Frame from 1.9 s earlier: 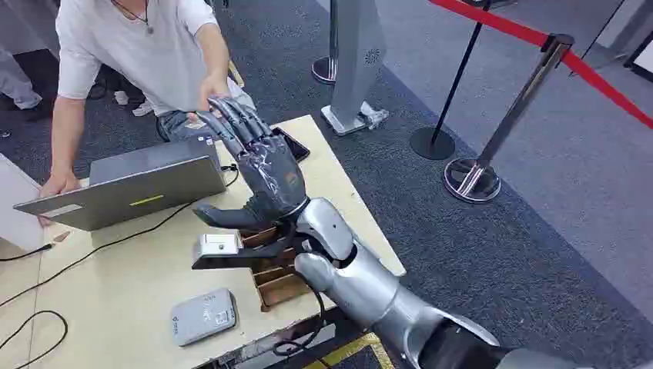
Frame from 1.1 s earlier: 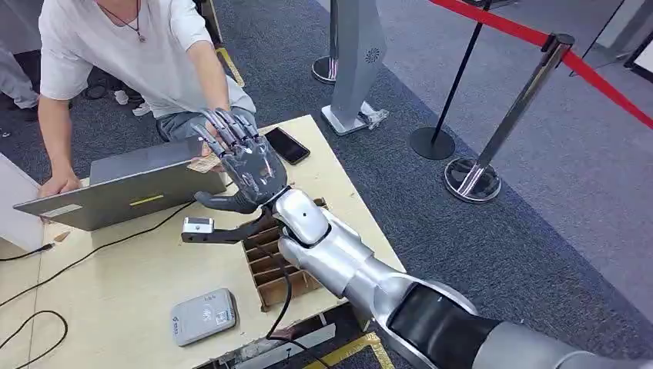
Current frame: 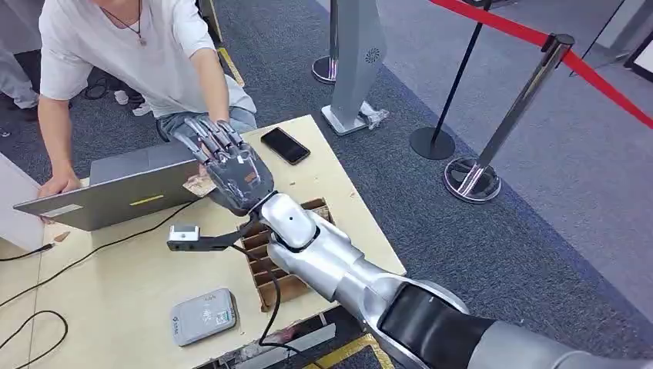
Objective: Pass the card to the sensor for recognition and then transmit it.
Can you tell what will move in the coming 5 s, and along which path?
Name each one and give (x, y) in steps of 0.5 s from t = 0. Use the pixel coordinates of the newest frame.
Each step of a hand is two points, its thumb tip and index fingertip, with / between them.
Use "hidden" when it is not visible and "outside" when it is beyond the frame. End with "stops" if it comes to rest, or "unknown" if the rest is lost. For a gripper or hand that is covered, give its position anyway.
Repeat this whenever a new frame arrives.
tan printed card: (202, 183) (201, 178) (201, 177) (170, 211) (160, 271) (175, 335) (181, 350) (182, 352) (176, 350) (167, 344) (174, 318)
five-fingered robot hand: (207, 190)/(175, 135) (203, 182)/(195, 168) (203, 182)/(195, 167) (176, 208)/(166, 193) (166, 262)/(154, 246) (179, 322)/(166, 305) (183, 337)/(173, 321) (183, 338)/(177, 324) (178, 336)/(172, 321) (170, 327)/(167, 310) (179, 307)/(168, 285)
human hand on the left: (79, 191)/(57, 208) (79, 191)/(57, 208) (78, 191)/(56, 208) (78, 172)/(57, 188) (128, 140)/(117, 148) (212, 107)/(217, 105) (227, 102)/(235, 97) (225, 102)/(233, 97) (228, 98)/(236, 94) (215, 59)/(221, 66) (211, 102)/(220, 107)
human hand on the right: (204, 171)/(192, 181) (201, 158)/(187, 181) (205, 98)/(192, 105) (189, 95)/(181, 105) (176, 109)/(170, 124) (172, 106)/(167, 122) (171, 108)/(166, 123) (172, 109)/(167, 125) (179, 108)/(174, 125) (192, 102)/(187, 118) (216, 85)/(199, 103)

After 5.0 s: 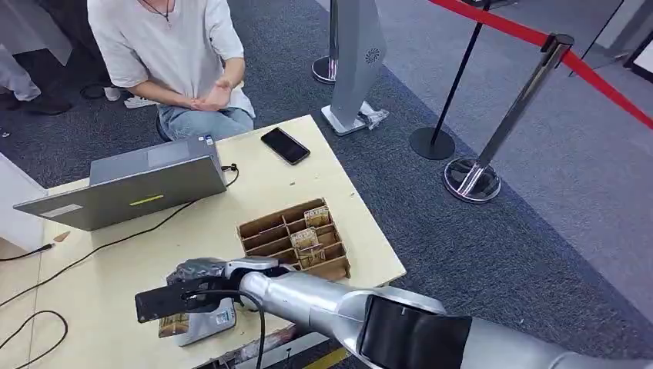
tan printed card: (174, 318) (190, 304) (193, 303) (195, 301) (195, 301) (196, 302) (197, 302) (197, 302) (175, 296) (164, 233) (199, 138)
five-fingered robot hand: (179, 307)/(168, 285) (191, 296)/(183, 277) (193, 296)/(185, 279) (195, 297)/(186, 281) (195, 297)/(187, 282) (197, 298)/(187, 283) (198, 298)/(187, 284) (198, 298)/(187, 284) (180, 287)/(171, 269) (178, 223)/(172, 204) (214, 137)/(209, 121)
human hand on the right: (216, 85)/(199, 103) (208, 104)/(198, 109) (216, 120)/(210, 126) (218, 128)/(212, 134) (218, 129)/(212, 134) (218, 128)/(211, 133) (218, 126)/(211, 133) (218, 126)/(211, 133) (217, 113)/(209, 119) (210, 81)/(200, 100) (210, 75)/(210, 101)

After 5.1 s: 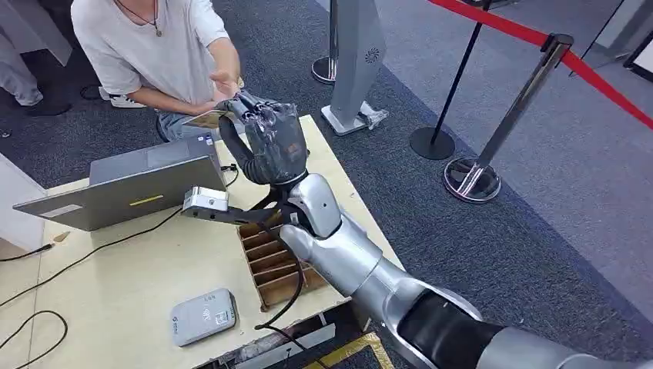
tan printed card: (209, 119) (204, 139) (200, 143) hidden hidden (183, 87) (184, 96) (185, 101) (185, 101) (185, 101) hidden
five-fingered robot hand: (223, 120)/(219, 105) (214, 138)/(207, 124) (207, 149)/(196, 134) (188, 170)/(188, 123) (169, 191)/(180, 113) (198, 217)/(206, 138) (224, 246)/(229, 175) (247, 258)/(237, 196) (258, 265)/(240, 207) (267, 265)/(245, 208) (272, 259)/(249, 203)
human hand on the left: (215, 103)/(223, 109) (211, 108)/(219, 115) (209, 110)/(218, 116) (206, 105)/(213, 113) (202, 101)/(208, 110) (200, 105)/(203, 113) (178, 132)/(174, 144) (172, 139)/(167, 153) (170, 141)/(165, 154) (175, 134)/(171, 146) (187, 126)/(185, 135)
human hand on the right: (211, 77)/(214, 103) (205, 126)/(190, 147) (201, 132)/(183, 144) (199, 109)/(189, 119) (198, 86)/(195, 95) (184, 81)/(175, 91) (182, 90)/(174, 101) (183, 94)/(174, 105) stops

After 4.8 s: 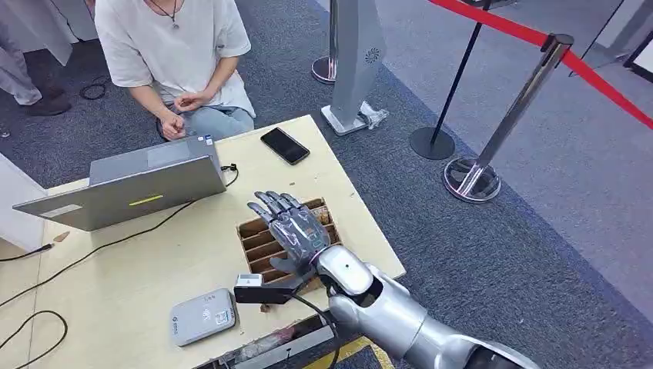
wooden compartment organizer: (294, 253) (294, 253) (294, 253) (294, 253) (294, 253) (294, 253) (294, 253) (296, 256) (297, 260) (299, 265) (299, 266)
five-fingered robot hand: (271, 261)/(249, 204) (272, 256)/(250, 203) (272, 253)/(252, 203) (272, 250)/(253, 207) (272, 247)/(255, 210) (272, 245)/(257, 213) (271, 242)/(259, 216) (271, 237)/(264, 218) (267, 232)/(260, 217) (263, 228)/(257, 215) (256, 214)/(250, 203)
human hand on the left: (183, 124)/(181, 134) (194, 128)/(191, 136) (201, 129)/(198, 138) stops
human hand on the right: (183, 97)/(175, 105) (183, 97)/(176, 106) (184, 98)/(177, 107) (184, 98)/(177, 107) (184, 98)/(177, 107) (184, 98)/(177, 107) (184, 98)/(177, 107) (184, 98)/(177, 107) (184, 98)/(177, 107) (184, 98)/(177, 106) (214, 99)/(209, 120)

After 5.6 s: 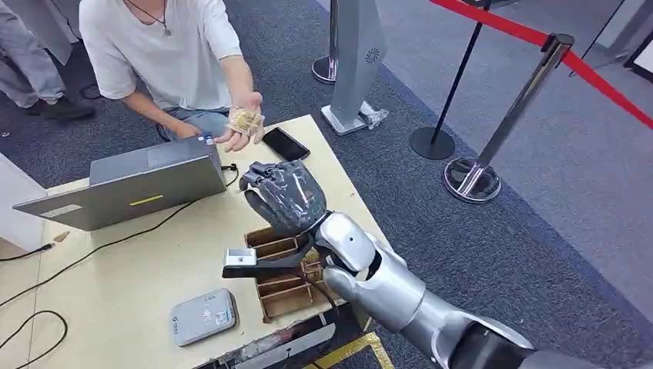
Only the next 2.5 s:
tan printed card: (245, 121) (209, 137) (185, 147) (188, 124) (194, 88) hidden
five-fingered robot hand: (247, 194)/(242, 184) (212, 169)/(204, 157) (191, 156)/(178, 140) (191, 167)/(168, 133) (175, 183)/(157, 116) (152, 188)/(154, 106)
human hand on the left: (200, 133)/(197, 142) (194, 136)/(191, 146) (187, 136)/(184, 146) (178, 132)/(175, 144) (170, 134)/(165, 147) (168, 136)/(161, 150)
human hand on the right: (259, 100)/(257, 141) (218, 125)/(197, 141) (189, 138)/(161, 139) (187, 110)/(169, 117) (198, 81)/(184, 92) (202, 90)/(194, 96)

